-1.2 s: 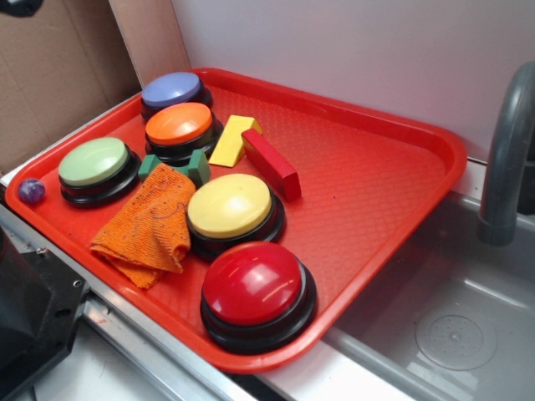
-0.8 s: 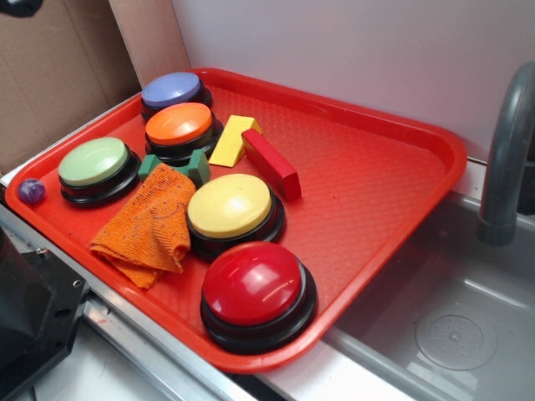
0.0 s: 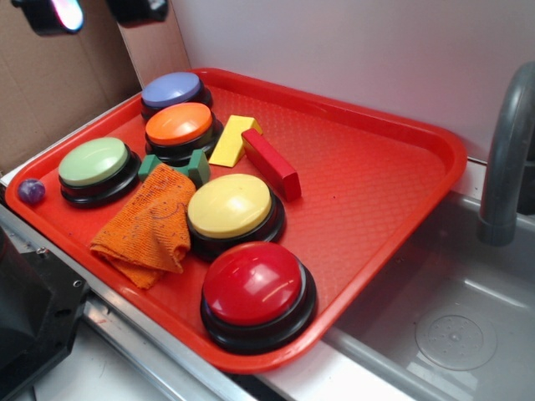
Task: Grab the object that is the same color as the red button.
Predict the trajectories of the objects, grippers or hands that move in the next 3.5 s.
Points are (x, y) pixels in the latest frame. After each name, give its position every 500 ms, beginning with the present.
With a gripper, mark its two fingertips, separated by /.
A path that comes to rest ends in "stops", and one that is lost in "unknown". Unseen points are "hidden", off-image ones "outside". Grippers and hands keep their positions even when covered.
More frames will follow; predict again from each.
red rectangular block: (271, 165) (271, 165) (271, 165) (271, 164) (273, 163) (275, 162) (231, 123) (187, 84)
robot's right gripper: (81, 28)/(147, 15) (150, 53)/(222, 33) (219, 99)/(285, 75) (239, 142)/(301, 124) (247, 160)/(305, 144) (261, 159)/(295, 150) (231, 118)/(264, 113) (174, 75)/(205, 74)

